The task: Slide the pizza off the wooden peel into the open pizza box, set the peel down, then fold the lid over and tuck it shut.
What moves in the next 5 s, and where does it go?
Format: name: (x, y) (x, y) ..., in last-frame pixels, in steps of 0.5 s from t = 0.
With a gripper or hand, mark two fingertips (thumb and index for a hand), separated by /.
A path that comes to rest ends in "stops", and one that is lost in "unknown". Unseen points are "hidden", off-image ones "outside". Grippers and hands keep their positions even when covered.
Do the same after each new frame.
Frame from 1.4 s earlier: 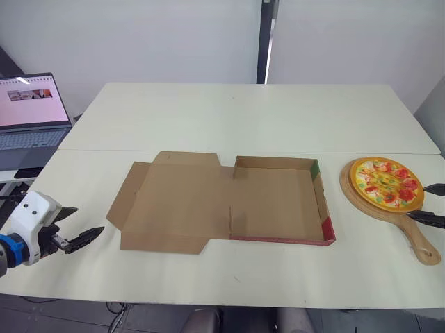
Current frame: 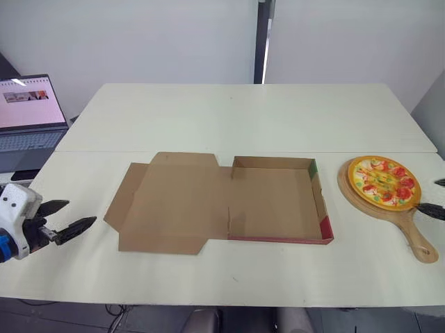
toy pizza: (386, 183) (386, 183) (386, 183) (386, 183) (386, 183) (386, 183) (378, 179) (377, 177) (378, 148) (345, 145) (320, 147)
wooden pizza peel: (385, 200) (385, 200) (385, 200) (385, 200) (385, 200) (385, 200) (378, 195) (376, 194) (377, 164) (349, 160) (329, 158)
left gripper: (70, 201)/(97, 217) (105, 199)/(129, 217) (140, 197)/(160, 218) (182, 189)/(195, 222) (225, 185)/(228, 231) (248, 185)/(245, 236) (245, 180)/(245, 230) (249, 170)/(250, 219) (245, 162)/(248, 207) (225, 163)/(230, 206) (214, 165)/(220, 206)
right gripper: (434, 182)/(414, 205) (406, 178)/(390, 204) (377, 174)/(366, 203) (385, 182)/(370, 208) (413, 204)/(391, 221) (414, 217)/(393, 229) (402, 219)/(392, 224) (399, 219)/(393, 223) (403, 190)/(396, 195) (388, 176)/(379, 188) (375, 167)/(367, 182)
human hand: outside outside (1, 156)/(3, 150) (1, 157)/(6, 151) outside (15, 151)/(17, 144) (39, 141)/(49, 132) (15, 149)/(27, 144) outside outside outside

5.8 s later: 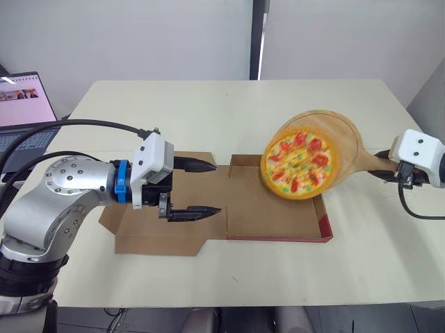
toy pizza: (300, 163) (270, 203) (270, 203) (270, 203) (270, 203) (272, 203) (276, 204) (278, 204) (278, 206) stops
wooden pizza peel: (327, 151) (353, 132) (381, 145) (387, 176) (384, 184) (385, 185) (388, 187) stops
left gripper: (217, 169)/(222, 210) (221, 170)/(226, 212) (240, 162)/(245, 205) (263, 155)/(270, 201) (247, 156)/(258, 193) (187, 165)/(208, 182) (155, 219)/(162, 237) (145, 235)/(147, 256) (148, 226)/(152, 243) (155, 228)/(157, 236) (150, 232)/(152, 239)
right gripper: (373, 155)/(367, 171) (401, 137)/(394, 153) (421, 167)/(409, 177) (409, 204)/(400, 208) (383, 192)/(374, 203) (339, 145)/(325, 173) (285, 154)/(283, 188) (261, 161)/(266, 198) stops

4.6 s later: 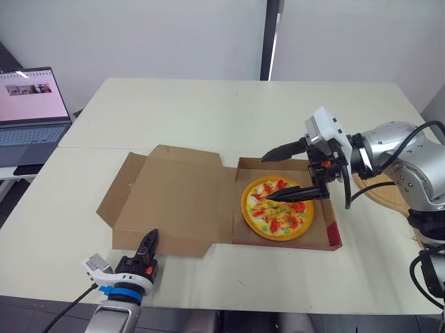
toy pizza: (277, 208) (277, 209) (276, 209) (275, 209) (274, 205) (273, 201) (269, 201) (264, 202) (258, 204) (252, 207) (245, 210)
cardboard pizza box: (220, 201) (221, 203) (220, 204) (219, 203) (216, 187) (223, 175) (230, 169) (237, 164) (239, 165) (241, 167) (242, 169)
left gripper: (156, 229)/(158, 234) (149, 232)/(150, 240) (144, 235)/(146, 243) (144, 238)/(146, 243) (143, 208)/(144, 212) (155, 185)/(156, 189) (166, 169)/(166, 172) (175, 152)/(175, 155) (180, 143)/(180, 146) (183, 136)/(183, 139) (186, 129)/(186, 132)
right gripper: (260, 160)/(265, 198) (260, 159)/(264, 197) (259, 159)/(263, 196) (257, 157)/(262, 195) (263, 149)/(264, 185) (306, 132)/(299, 150) (317, 145)/(310, 155) (317, 167)/(312, 171) (317, 157)/(309, 161) (317, 138)/(304, 145) (317, 120)/(299, 129)

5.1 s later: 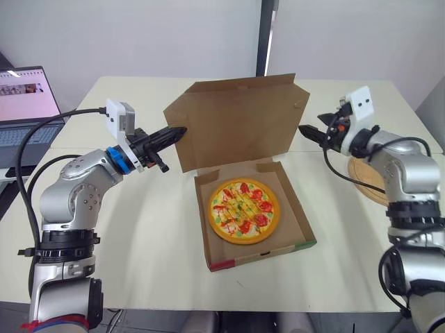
toy pizza: (244, 211) (243, 208) (249, 205) (260, 204) (268, 204) (271, 202) (279, 197) (286, 192) (288, 197) stops
cardboard pizza box: (242, 169) (241, 167) (253, 161) (269, 162) (281, 164) (284, 161) (293, 153) (302, 144) (306, 152) (308, 158) (309, 161)
left gripper: (187, 128)/(186, 130) (188, 126)/(187, 129) (200, 119)/(200, 122) (218, 118)/(217, 121) (229, 119)/(228, 122) (232, 115)/(232, 118) (243, 106)/(242, 109) (253, 97)/(252, 100) (255, 111)/(255, 114) (257, 117)/(256, 120) (258, 120)/(258, 122)
right gripper: (317, 117)/(298, 126) (294, 122)/(289, 126) (306, 121)/(303, 124) (317, 122)/(316, 125) (325, 125)/(324, 128) (332, 124)/(331, 127) (342, 115)/(340, 118) (351, 106)/(349, 109) (354, 118)/(353, 120) (355, 125)/(353, 128) (356, 128)/(354, 131)

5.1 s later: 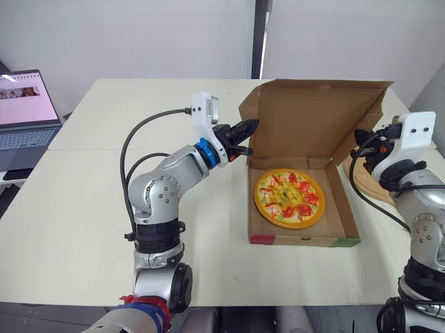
cardboard pizza box: (309, 162) (308, 172) (307, 182) (308, 187) (311, 189) (311, 190) (313, 195) (313, 197) (314, 199) (315, 200) (318, 198)
left gripper: (259, 120)/(258, 123) (257, 132)/(257, 135) (255, 145)/(255, 148) (257, 150)/(257, 153) (260, 151)/(260, 154) (259, 153)/(259, 156) (261, 157)/(261, 160) (248, 155)/(250, 160) (236, 153)/(240, 161) (233, 154)/(238, 162) (247, 160)/(250, 165)
right gripper: (356, 128)/(355, 131) (354, 138)/(352, 141) (352, 149)/(350, 151) (357, 163)/(347, 169) (366, 180)/(343, 191) (426, 116)/(416, 122) (350, 124)/(348, 128) (347, 128)/(345, 131) (344, 132)/(342, 135) (342, 133)/(340, 136) (340, 130)/(339, 133)

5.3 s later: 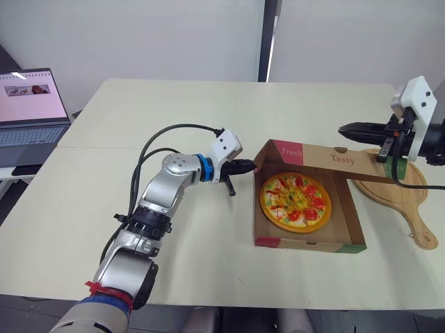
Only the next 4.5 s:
cardboard pizza box: (319, 196) (319, 193) (318, 192) (316, 200) (316, 202) (315, 204) stops
left gripper: (255, 164)/(257, 166) (259, 158)/(260, 161) (265, 157)/(266, 159) (244, 163)/(245, 165) (263, 158)/(265, 161) (281, 187)/(282, 190) (287, 195)/(287, 198) (287, 195)/(288, 198) (290, 199)/(291, 202) (289, 205)/(290, 207)
right gripper: (339, 128)/(338, 130) (339, 123)/(337, 126) (335, 122)/(334, 125) (327, 138)/(326, 141) (323, 159)/(322, 161) (322, 177)/(321, 180) (365, 195)/(364, 197) (364, 207)/(364, 210) (363, 216)/(362, 219) (391, 210)/(391, 212)

